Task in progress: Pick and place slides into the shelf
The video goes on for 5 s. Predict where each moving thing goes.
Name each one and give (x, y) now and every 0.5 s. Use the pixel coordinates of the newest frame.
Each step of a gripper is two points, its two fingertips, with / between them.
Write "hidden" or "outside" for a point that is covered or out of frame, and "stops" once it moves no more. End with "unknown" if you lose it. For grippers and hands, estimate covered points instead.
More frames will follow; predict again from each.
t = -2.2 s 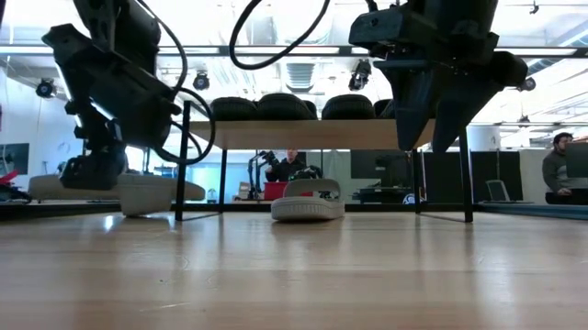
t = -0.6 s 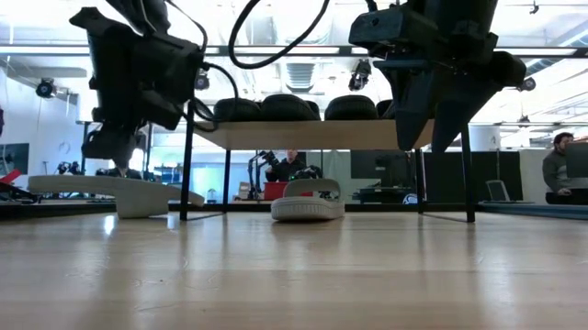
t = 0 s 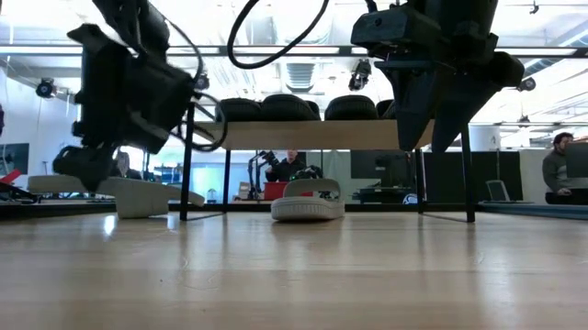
beige slide sandal: (118, 192) (118, 192) (117, 192) (116, 193) (123, 183) (127, 155) (128, 118) (145, 58) (177, 1) (215, 5) (267, 19)
robot's left gripper: (105, 171)/(97, 187) (109, 174)/(103, 191) (108, 179)/(101, 197) (104, 181)/(96, 199) (105, 180)/(103, 188) (126, 138)/(127, 144) (104, 118)/(106, 124) (141, 51)/(146, 52) (145, 1)/outside outside outside
robot's right gripper: (409, 152)/(436, 153) (414, 154)/(441, 154) (414, 154)/(441, 154) (414, 154)/(441, 154) (415, 154)/(440, 154) (413, 154)/(439, 154) (403, 151)/(430, 152) (402, 150)/(431, 152) (420, 153)/(449, 157) (423, 23)/(458, 49) outside/(464, 15)

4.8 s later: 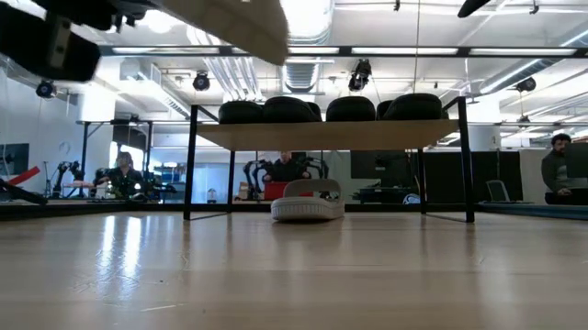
beige slide sandal: (228, 13) (324, 51) (386, 123) (396, 182) (385, 184) (274, 220) (275, 216) (286, 218) (317, 214) (330, 213) (341, 212)
robot's left gripper: outside (286, 51)/(290, 32) (330, 153)/(342, 113) (280, 186)/(313, 79) outside (169, 28)/outside (134, 156)/(115, 99) (222, 231)/(216, 205) (212, 223)/(209, 219) (272, 187)/(272, 188) (290, 190)/(290, 190)
robot's right gripper: outside/(460, 17) outside outside outside (543, 49)/(569, 72) (343, 61)/(343, 61) (428, 76)/(428, 76) (445, 77)/(445, 78) (447, 80)/(447, 80) (456, 87)/(456, 87) (466, 86)/(466, 86)

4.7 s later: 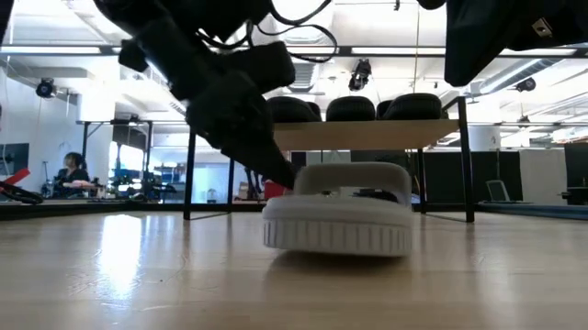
beige slide sandal: (339, 212) (343, 212) (352, 212) (372, 213) (371, 213) (372, 211) (384, 202) (380, 202) stops
robot's left gripper: (294, 183)/(294, 183) (263, 208)/(263, 208) (300, 234)/(300, 234) (240, 183)/(239, 183) (174, 55)/(173, 54) (147, 48)/(145, 47) (128, 55)/(126, 54) (127, 55)/(125, 53) (134, 55)/(132, 54) (94, 4)/(90, 1) outside
robot's right gripper: (456, 87)/(456, 88) (486, 68)/(486, 68) (485, 53)/(485, 53) (505, 3)/(505, 3) (434, 154)/(435, 154) (371, 236)/(372, 236) (403, 211)/(403, 211) (382, 200)/(382, 200) (365, 131)/(365, 131) (301, 156)/(301, 156) (304, 192)/(304, 192)

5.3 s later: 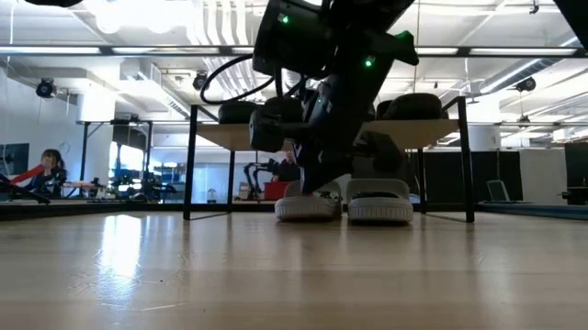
robot's right gripper: (304, 192)/(304, 192) (303, 205)/(303, 205) (307, 189)/(307, 189) (303, 166)/(303, 166) (299, 186)/(299, 186) (296, 196)/(296, 196) (293, 205)/(293, 205) (289, 189)/(290, 189) (364, 150)/(364, 150) (412, 194)/(412, 194) (393, 192)/(393, 192)

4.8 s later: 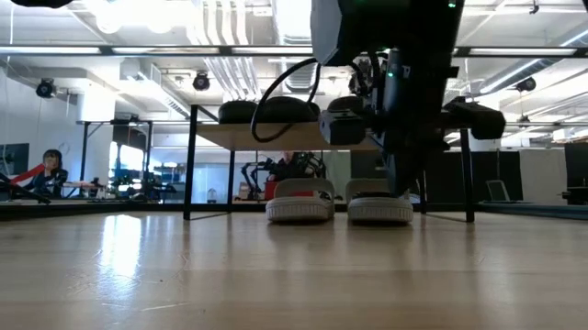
robot's left gripper: outside outside outside outside outside outside outside outside (145, 4)/(144, 2) (140, 54)/(140, 52) (144, 73)/(144, 71)
robot's right gripper: (398, 194)/(398, 194) (394, 192)/(394, 192) (392, 222)/(392, 222) (391, 211)/(391, 211) (375, 105)/(375, 105) outside outside outside outside (485, 31)/(485, 31) (494, 44)/(494, 44)

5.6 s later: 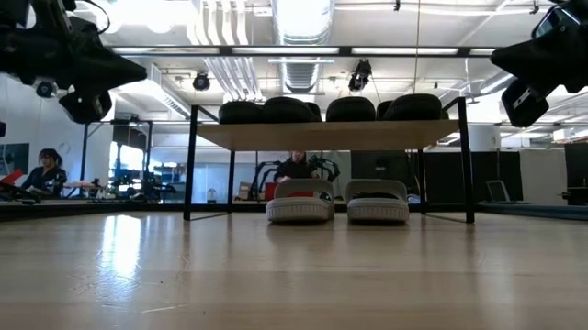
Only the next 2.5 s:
robot's left gripper: (145, 80)/(145, 79) (145, 91)/(145, 90) (144, 104)/(144, 103) stops

